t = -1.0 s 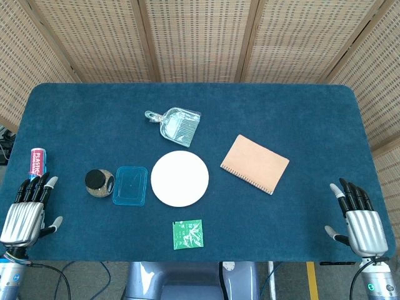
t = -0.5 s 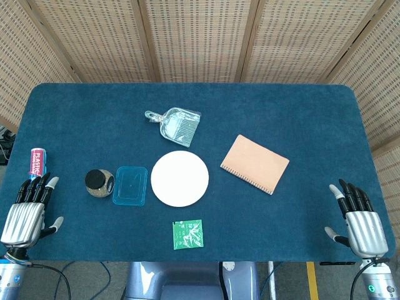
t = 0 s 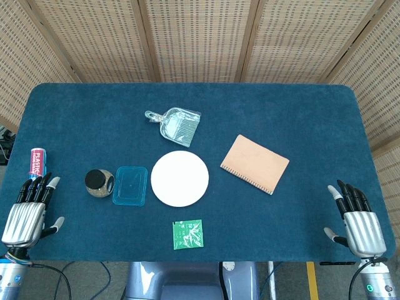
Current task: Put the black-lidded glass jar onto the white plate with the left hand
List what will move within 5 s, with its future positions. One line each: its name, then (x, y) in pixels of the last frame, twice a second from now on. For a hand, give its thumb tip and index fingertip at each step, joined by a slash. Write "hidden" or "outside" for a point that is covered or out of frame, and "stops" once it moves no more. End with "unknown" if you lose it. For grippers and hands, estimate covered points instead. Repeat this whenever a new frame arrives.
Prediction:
black-lidded glass jar: (100, 183) (100, 183) (100, 183) (100, 183) (100, 183) (98, 180) (102, 173) (135, 167) (166, 170) (178, 174) (180, 175)
left robot hand: (62, 218)/(59, 178) (68, 209)/(66, 168) (84, 199)/(89, 161) (94, 197)/(102, 161) (97, 196)/(106, 166) (99, 191)/(107, 170) (105, 182)/(112, 164) (137, 175)/(143, 158) (168, 179)/(174, 161) (182, 184)/(187, 165) (184, 186)/(191, 160)
right robot hand: (325, 229)/(329, 186) (329, 227)/(334, 184) (329, 227)/(335, 184) (330, 226)/(337, 183) (331, 226)/(338, 183) (331, 226)/(338, 183) (331, 226)/(338, 183) (334, 225)/(341, 182) (334, 224)/(342, 181) (337, 223)/(347, 180) (337, 223)/(348, 180)

